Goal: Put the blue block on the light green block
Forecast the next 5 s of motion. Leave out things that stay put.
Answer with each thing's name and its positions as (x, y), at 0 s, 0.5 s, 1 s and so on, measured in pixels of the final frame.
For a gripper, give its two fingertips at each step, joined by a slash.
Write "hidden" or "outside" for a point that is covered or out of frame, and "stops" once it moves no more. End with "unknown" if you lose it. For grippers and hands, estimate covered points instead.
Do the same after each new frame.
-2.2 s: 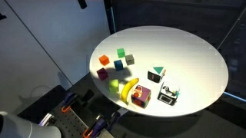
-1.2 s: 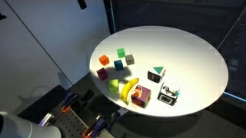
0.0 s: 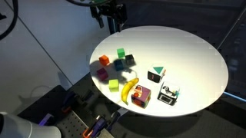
gripper: (119, 32)/(103, 28) (119, 45)/(104, 42) (118, 53)/(104, 50) (119, 53)/(106, 51) (120, 54)/(107, 51) (120, 61)/(108, 57) (118, 62)/(108, 58) (119, 62)/(111, 57) (121, 64)/(113, 59) stops

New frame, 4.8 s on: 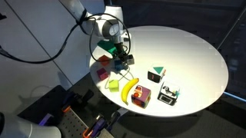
gripper: (122, 65)/(115, 59) (123, 65)/(115, 60) (123, 65)/(115, 60) (123, 65)/(115, 60) (122, 65)/(114, 60) (122, 67)/(114, 61) (121, 68)/(115, 63) (120, 67)/(116, 63) (119, 65)/(115, 62) (122, 65)/(116, 63) (121, 68)/(114, 66)

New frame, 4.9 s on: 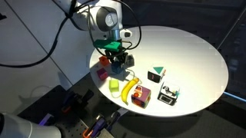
blue block: (117, 68) (115, 71) (114, 74) (113, 77) (115, 76) (116, 74) (115, 75) (114, 78) (114, 80) (113, 80) (112, 78)
gripper: (121, 68)/(114, 66) (119, 72)/(111, 70) (117, 76)/(109, 74) (117, 77)/(110, 75) (118, 76)/(110, 74) (120, 73)/(113, 71) (119, 75)/(112, 73) (118, 78)/(110, 76) (118, 79)/(111, 77) (118, 80)/(110, 78) (117, 78)/(108, 76)

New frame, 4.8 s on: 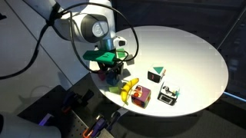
gripper: (117, 79)/(109, 77) (116, 78)/(108, 76) (114, 78)/(107, 74) (114, 77)/(108, 73) (113, 79)/(108, 74) (112, 80)/(107, 75) (112, 80)/(107, 74) (111, 80)/(107, 74) (112, 80)/(108, 74) (113, 81)/(109, 75) (112, 82)/(109, 76)

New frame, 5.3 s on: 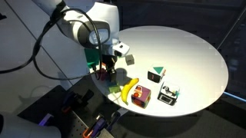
gripper: (112, 82)/(109, 76) (111, 82)/(109, 76) (111, 83)/(109, 77) (112, 84)/(110, 77) (113, 85)/(110, 76) (112, 86)/(109, 75) (108, 83)/(105, 72) (111, 72)/(102, 63) (108, 68)/(99, 59) (97, 66)/(87, 56) (92, 56)/(80, 47)

